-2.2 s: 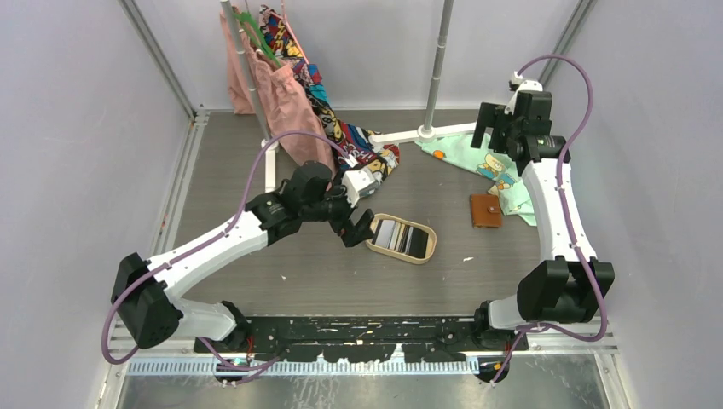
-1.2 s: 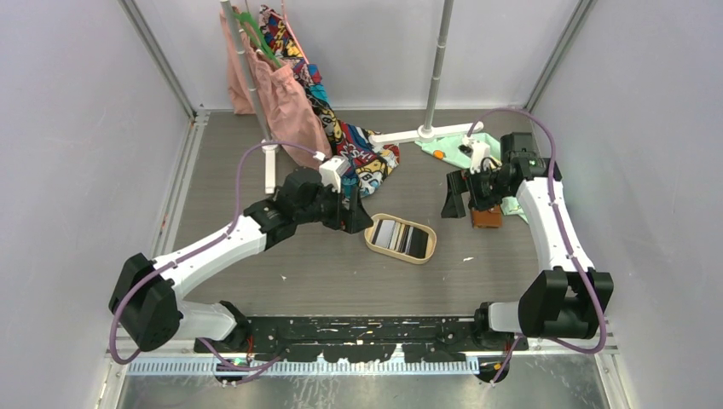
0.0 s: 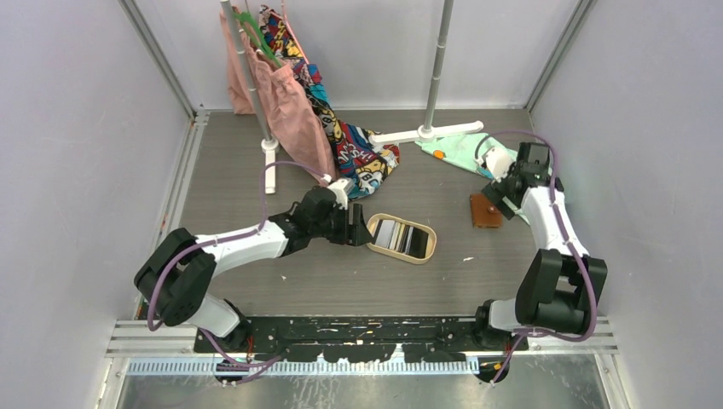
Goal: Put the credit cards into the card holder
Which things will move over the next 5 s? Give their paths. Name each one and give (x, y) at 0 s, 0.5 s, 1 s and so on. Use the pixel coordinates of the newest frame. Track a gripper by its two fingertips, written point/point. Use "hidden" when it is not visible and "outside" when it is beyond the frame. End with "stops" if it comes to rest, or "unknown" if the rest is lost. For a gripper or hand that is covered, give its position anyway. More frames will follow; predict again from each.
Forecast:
brown leather card holder: (486, 211) (486, 211) (486, 211) (486, 211) (486, 211) (485, 211) (472, 215) (441, 226) (434, 227) (427, 228) (421, 228)
oval wooden card tray: (401, 238) (401, 238) (401, 238) (401, 238) (401, 238) (401, 238) (401, 238) (399, 238) (384, 234) (368, 230) (353, 226)
black credit card: (418, 243) (418, 243) (418, 243) (418, 243) (418, 243) (418, 243) (418, 243) (416, 242) (401, 238) (386, 233) (371, 228)
robot's left gripper: (355, 236)/(372, 238) (358, 233)/(375, 236) (366, 230)/(382, 234) (366, 232)/(382, 236) (362, 230)/(377, 236) (363, 234)/(376, 241) (361, 233)/(375, 241) (353, 235)/(368, 244) (363, 227)/(371, 229) (357, 227)/(358, 227) (317, 221)/(318, 221)
robot's right gripper: (511, 209)/(536, 186) (511, 194)/(543, 176) (511, 179)/(550, 170) (479, 196)/(510, 181) (478, 200)/(496, 199) (486, 212)/(505, 215) (478, 218)/(488, 219) (447, 231)/(456, 229) (446, 230)/(454, 228) (441, 231)/(450, 228) (427, 236)/(434, 232)

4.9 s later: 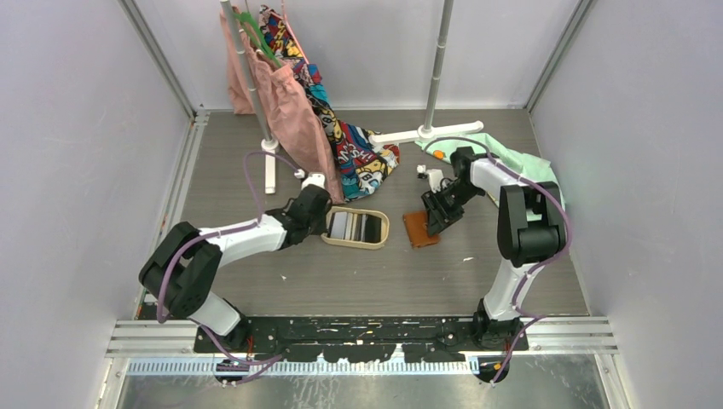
robot's left gripper: (320, 222)/(321, 222) (304, 217)/(318, 217) (339, 217)/(351, 219) (385, 236)/(388, 236) (395, 239)/(398, 239) (398, 240)/(401, 240) (397, 245)/(409, 250) (396, 246)/(415, 256) (402, 241)/(423, 254) (403, 237)/(426, 248) (400, 236)/(417, 244)
robot's right gripper: (428, 235)/(436, 231) (426, 229)/(436, 219) (425, 241)/(423, 219) (421, 233)/(419, 217) (421, 229)/(421, 226) stops

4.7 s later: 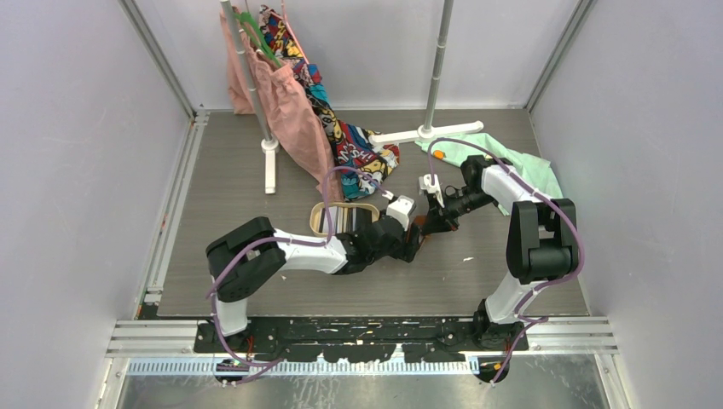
robot's left gripper: (401, 237)/(419, 245) (399, 233)/(416, 242) (403, 234)/(409, 237) (405, 233)/(406, 234) (402, 241)/(402, 241) (401, 243)/(401, 243) (399, 245)/(400, 245) (396, 246)/(397, 245) (398, 243)/(399, 243) stops
robot's right gripper: (421, 232)/(421, 231) (422, 232)/(421, 231) (422, 233)/(422, 232) (425, 236)/(425, 235) (445, 263)/(443, 257) (442, 255)/(440, 243) (432, 254)/(432, 250) (449, 267)/(449, 264) (433, 238)/(435, 235) (422, 238)/(428, 238) (428, 232)/(438, 235)

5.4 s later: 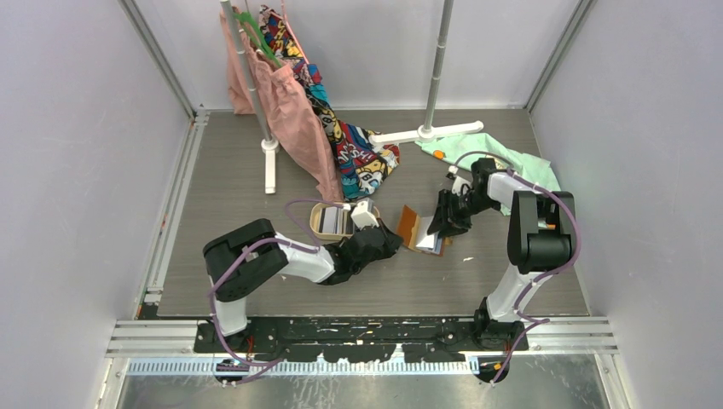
brown leather card holder: (423, 232) (424, 232) (425, 233) (426, 233) (427, 234) (427, 235) (428, 236) (433, 237) stops
robot's left gripper: (401, 239)/(402, 239) (403, 239)/(403, 239) (403, 241)/(404, 241) (404, 242)/(405, 242) (404, 242)/(405, 242) (405, 243)/(405, 243) (407, 243)/(407, 243) (402, 243)/(408, 243) (422, 239)/(423, 239) (436, 248)/(437, 248) (435, 249)/(438, 250)
robot's right gripper: (429, 232)/(438, 236) (431, 232)/(440, 236) (425, 227)/(431, 232) (423, 225)/(430, 231) (423, 225)/(430, 230) (434, 232)/(436, 233) (441, 234)/(441, 234) (447, 233)/(448, 233) (449, 232)/(451, 232) (460, 221)/(465, 222) (452, 235)/(453, 236)

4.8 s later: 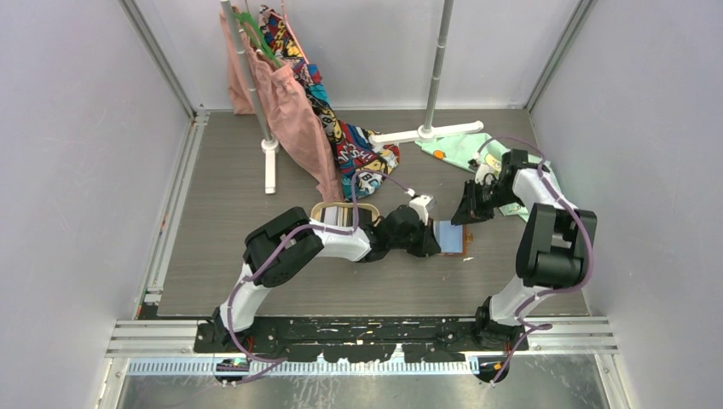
black credit card: (364, 223) hidden hidden (364, 223) (364, 223) (364, 223) (363, 221) (362, 218) (368, 214) (381, 207) (396, 210)
robot's left gripper: (439, 249)/(440, 250) (423, 239)/(428, 242) (372, 206)/(393, 217) (349, 202)/(371, 209) (347, 213)/(358, 215) (353, 220)/(361, 221) (361, 218)/(361, 218) (358, 216)/(358, 216) (361, 210)/(362, 210) (375, 204)/(375, 204) (390, 207)/(391, 207)
robot's right gripper: (452, 222)/(454, 223) (456, 230)/(458, 230) (447, 192)/(469, 181) (437, 203)/(454, 194) (429, 207)/(446, 197) (429, 207)/(446, 197) (430, 208)/(446, 197) (424, 213)/(437, 201) (417, 222)/(427, 208) (414, 225)/(421, 211) (409, 215)/(416, 207)

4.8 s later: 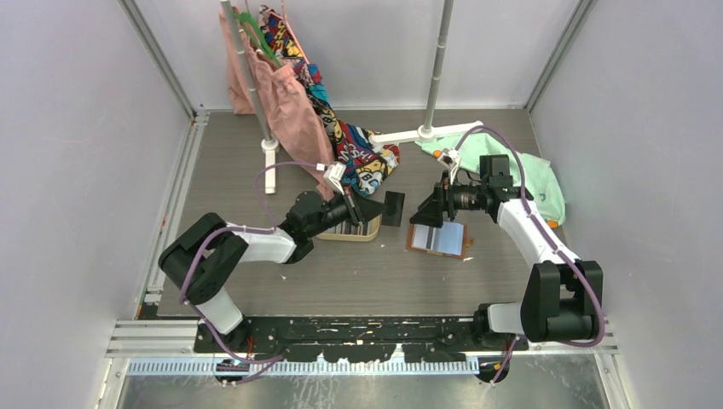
black credit card: (393, 209) (401, 211) (401, 216) (402, 227) (400, 229) (398, 232) (394, 233) (404, 234) (410, 232) stops
robot's left gripper: (387, 206)/(387, 206) (395, 208)/(395, 209) (397, 213)/(399, 215) (399, 219)/(399, 220) (400, 223)/(400, 223) (395, 224)/(395, 224) (391, 226)/(391, 226) (401, 226)/(401, 226) (408, 224)/(408, 224) stops
robot's right gripper: (411, 219)/(418, 208) (407, 208)/(410, 204) (407, 209)/(407, 209) (407, 219)/(407, 219) (406, 224)/(406, 224) (425, 233)/(430, 219) (440, 264)/(439, 261) (446, 259)/(446, 258) (454, 249)/(455, 248) (455, 228)/(457, 225) (456, 223)/(460, 219)

